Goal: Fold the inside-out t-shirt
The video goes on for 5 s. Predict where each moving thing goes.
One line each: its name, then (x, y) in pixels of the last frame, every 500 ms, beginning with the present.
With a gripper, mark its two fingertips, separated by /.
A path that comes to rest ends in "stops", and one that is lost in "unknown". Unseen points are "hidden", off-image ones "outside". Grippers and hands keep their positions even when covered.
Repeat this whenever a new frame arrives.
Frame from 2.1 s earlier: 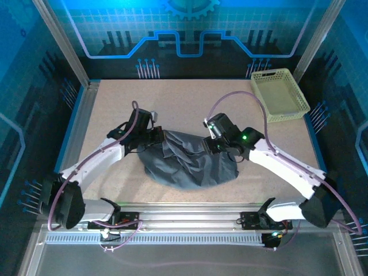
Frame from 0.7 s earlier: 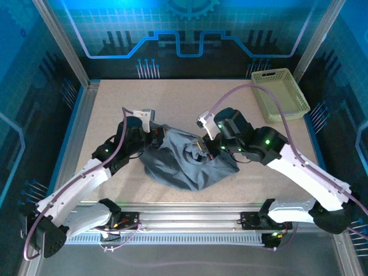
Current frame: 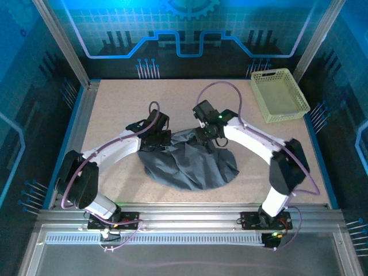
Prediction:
robot's left gripper: (165, 140)/(166, 140) (166, 139)/(166, 139) (166, 141)/(166, 141) (161, 137)/(161, 137) (162, 137)/(175, 137) (184, 150)/(196, 151) (186, 161)/(186, 161) (179, 158)/(188, 161) (189, 154)/(200, 160) (196, 155)/(197, 156) (188, 145)/(188, 145)
robot's right gripper: (201, 136)/(210, 132) (196, 148)/(204, 146) (196, 141)/(202, 140) (199, 132)/(200, 132) (203, 140)/(203, 140) (197, 138)/(197, 138) (208, 131)/(209, 131) (206, 136)/(206, 136) (197, 140)/(197, 140) (198, 139)/(198, 138) (198, 137)/(207, 134)

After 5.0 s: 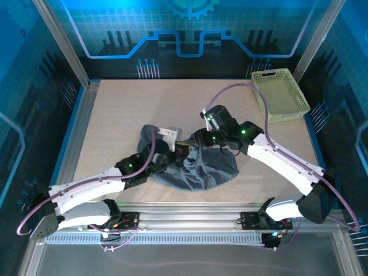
robot's left gripper: (189, 145)/(189, 145) (182, 140)/(182, 140) (176, 136)/(176, 136) (160, 145)/(169, 145) (159, 154)/(172, 153) (168, 151)/(174, 149) (169, 149)/(171, 148) (160, 145)/(160, 145) (159, 146)/(159, 146) (159, 145)/(160, 145) (162, 145)/(162, 145)
robot's right gripper: (198, 137)/(207, 134) (194, 154)/(201, 150) (196, 152)/(197, 151) (196, 155)/(196, 155) (195, 152)/(195, 152) (194, 152)/(195, 152) (195, 153)/(195, 153) (200, 149)/(201, 149) (188, 153)/(195, 149) (175, 155)/(179, 152) (178, 137)/(183, 135)

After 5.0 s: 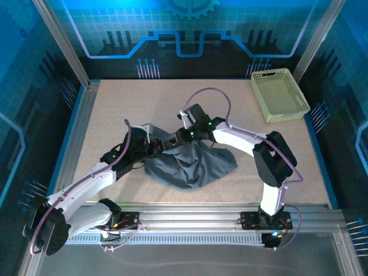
robot's left gripper: (162, 145)/(162, 145) (162, 145)/(162, 145) (162, 145)/(162, 145) (159, 143)/(159, 143) (160, 140)/(161, 140) (163, 142)/(163, 142) (163, 141)/(163, 141) (160, 136)/(161, 136) (168, 134)/(168, 134) (213, 122)/(215, 123) (144, 132)/(162, 127)
robot's right gripper: (178, 137)/(183, 135) (179, 143)/(187, 140) (183, 144)/(185, 143) (185, 141)/(185, 141) (204, 143)/(205, 143) (202, 150)/(211, 148) (186, 149)/(194, 145) (206, 141)/(206, 140) (215, 140)/(215, 140) (248, 146)/(248, 147) (257, 159)/(258, 159)

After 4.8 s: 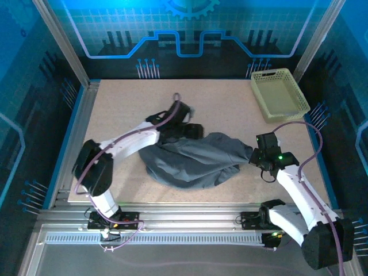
robot's left gripper: (188, 133)/(201, 133) (133, 142)/(150, 136) (144, 131)/(145, 131) (192, 126)/(192, 126) (184, 151)/(195, 155) (182, 153)/(195, 154) (195, 161)/(196, 161) (187, 165)/(188, 165) (185, 162)/(186, 162) (185, 165)/(185, 165) (184, 166)/(185, 166)
robot's right gripper: (259, 158)/(260, 158) (257, 158)/(257, 158) (252, 156)/(252, 157) (245, 149)/(250, 150) (235, 147)/(245, 149) (210, 156)/(220, 154) (217, 161)/(218, 161) (219, 146)/(220, 146) (208, 161)/(215, 159) (197, 164)/(203, 163) (194, 163)/(198, 162)

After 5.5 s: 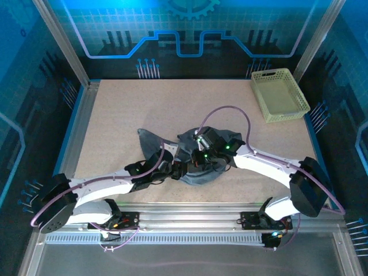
robot's left gripper: (180, 164)/(186, 166) (160, 151)/(174, 154) (159, 158)/(176, 159) (174, 160)/(186, 160) (186, 170)/(186, 170) (182, 179)/(187, 181) (188, 161)/(203, 171) (195, 167)/(207, 177) (203, 169)/(204, 170) stops
robot's right gripper: (194, 158)/(195, 158) (178, 139)/(179, 139) (188, 148)/(194, 146) (207, 161)/(216, 160) (213, 162)/(214, 162) (220, 163)/(220, 163) (220, 169)/(220, 169) (224, 174)/(224, 174) (229, 166)/(231, 166) (212, 173)/(220, 172) (211, 169)/(219, 169)

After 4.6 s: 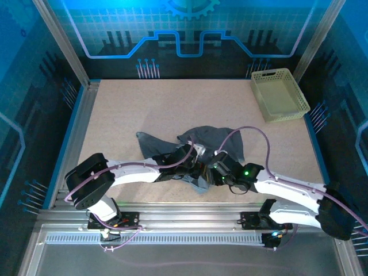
robot's left gripper: (203, 167)/(203, 167) (203, 167)/(203, 167) (203, 167)/(203, 167) (201, 165)/(201, 165) (191, 151)/(200, 154) (190, 162)/(201, 169) (192, 169)/(193, 169) (187, 166)/(187, 166) (187, 163)/(187, 163) stops
robot's right gripper: (211, 175)/(218, 174) (212, 169)/(219, 169) (214, 168)/(216, 168) (215, 166)/(215, 166) (213, 156)/(213, 156) (211, 150)/(212, 150) (215, 154)/(215, 154) (220, 158)/(228, 158) (201, 172)/(209, 167) (198, 175)/(204, 172) (204, 163)/(204, 163)

